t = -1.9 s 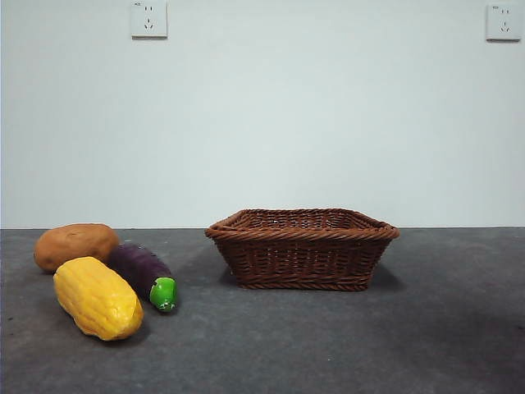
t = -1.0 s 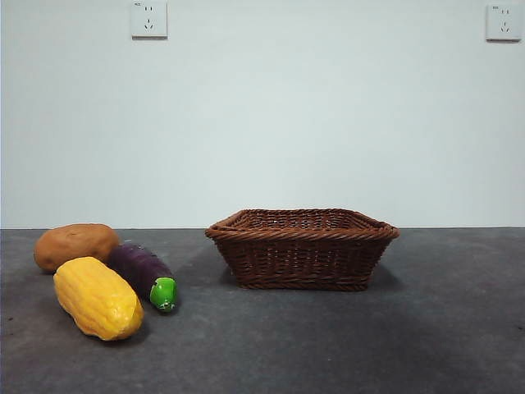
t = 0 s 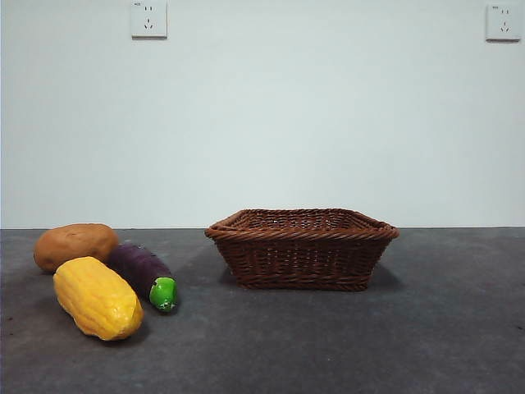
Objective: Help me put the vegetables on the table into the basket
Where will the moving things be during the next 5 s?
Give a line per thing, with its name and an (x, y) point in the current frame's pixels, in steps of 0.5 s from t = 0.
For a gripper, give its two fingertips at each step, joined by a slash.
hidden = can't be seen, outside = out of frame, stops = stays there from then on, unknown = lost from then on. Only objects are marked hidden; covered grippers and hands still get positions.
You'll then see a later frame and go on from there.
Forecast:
brown wicker basket: (302, 249) (302, 249) (302, 249) (302, 249) (310, 249) (337, 157) (380, 36) (406, 0) (410, 0) (405, 61) (379, 185)
yellow corn cob: (98, 298) (98, 298) (98, 298) (98, 298) (98, 298) (98, 298) (98, 298) (98, 298) (94, 301) (61, 188) (61, 25)
left gripper: outside outside outside (0, 41)/(7, 9) (0, 53)/(10, 20) (0, 101)/(34, 65) (9, 229)/(98, 188) (31, 298)/(121, 265) (56, 300)/(113, 276) (37, 177)/(83, 161) (22, 13)/(73, 4)
right gripper: outside outside (346, 125)/(407, 154) (338, 186)/(398, 207) (345, 232)/(375, 240) (366, 143)/(376, 146) outside outside outside (431, 57)/(445, 62) (404, 141)/(419, 146)

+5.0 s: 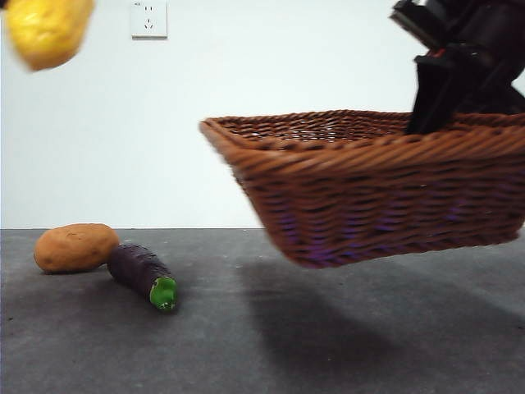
brown wicker basket: (381, 185) (322, 191) (328, 195) (363, 138) (383, 21) (389, 0) (390, 0) (393, 16) (387, 149) (343, 169) (340, 180)
yellow corn cob: (49, 21) (337, 124) (353, 167) hidden hidden hidden hidden hidden (395, 140) hidden hidden
brown potato: (76, 248) (76, 248) (76, 248) (76, 248) (76, 248) (76, 248) (76, 248) (34, 210) hidden hidden (275, 97)
left gripper: (10, 8)/(62, 0) (297, 128)/(337, 90) (286, 161)/(357, 74) (65, 44)/(130, 27) (48, 138)/(87, 140) (72, 222)/(100, 229) (70, 247)/(100, 256) (33, 212)/(65, 220) outside outside (250, 111)/(318, 123)
right gripper: (406, 141)/(421, 146) (367, 138)/(381, 143) (362, 143)/(377, 148) (390, 98)/(404, 103) outside outside outside outside (412, 119)/(427, 124) (388, 128)/(403, 133) (387, 137)/(402, 142)

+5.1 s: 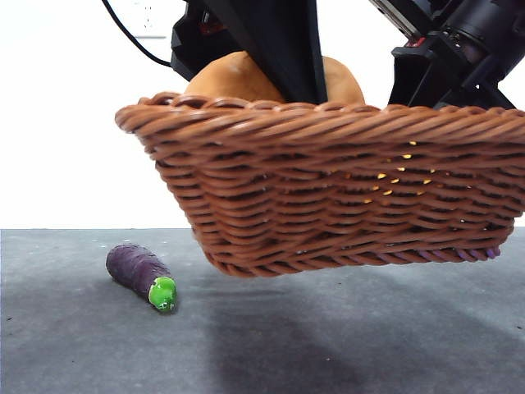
brown wicker basket: (340, 182) (356, 167) (442, 56) (453, 34) (451, 39) (451, 41) (451, 44) (448, 134) (399, 227) (310, 238) (313, 242)
yellow corn cob: hidden hidden hidden hidden hidden hidden hidden hidden (439, 205) (365, 201) (370, 201)
brown potato: (275, 97) (281, 120) hidden hidden hidden hidden hidden (455, 115) (363, 189) (256, 191) (262, 197)
purple eggplant: (142, 276) (142, 276) (142, 276) (142, 276) (143, 275) (144, 276) (137, 279) (125, 110) (242, 12) (281, 127) hidden
left gripper: (250, 111)/(318, 123) (211, 105)/(298, 94) (90, 54)/(166, 36) (87, 143)/(163, 135) (85, 251)/(165, 244) (102, 273)/(167, 265) (122, 271)/(162, 270) (114, 95)/(143, 91) outside (259, 128)/(300, 114) (261, 168)/(329, 132)
right gripper: (387, 138)/(402, 143) (384, 136)/(399, 141) outside outside outside outside outside (515, 103)/(523, 108) (447, 162)/(461, 167) (378, 174)/(393, 179) (380, 174)/(395, 179)

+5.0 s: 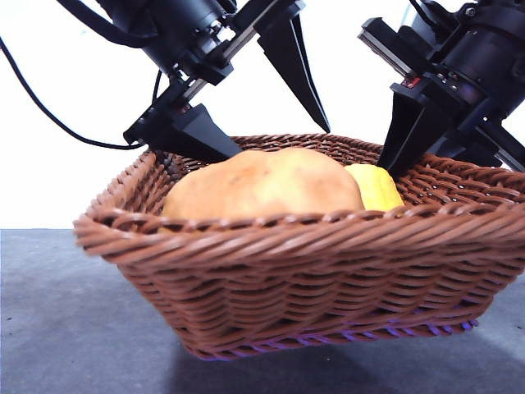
brown wicker basket: (313, 245) (315, 169) (447, 111) (449, 238) (447, 263) stops
yellow corn cob: (371, 204) (355, 146) (484, 88) (488, 218) (484, 254) hidden hidden hidden hidden hidden hidden
brown potato: (262, 199) (258, 130) (417, 87) (433, 225) (437, 240) stops
right gripper: (381, 176)/(395, 181) (376, 124)/(390, 128) (490, 68)/(502, 72) (488, 203)/(499, 207) (486, 230)/(506, 236) (466, 201)/(512, 215) outside outside outside outside outside

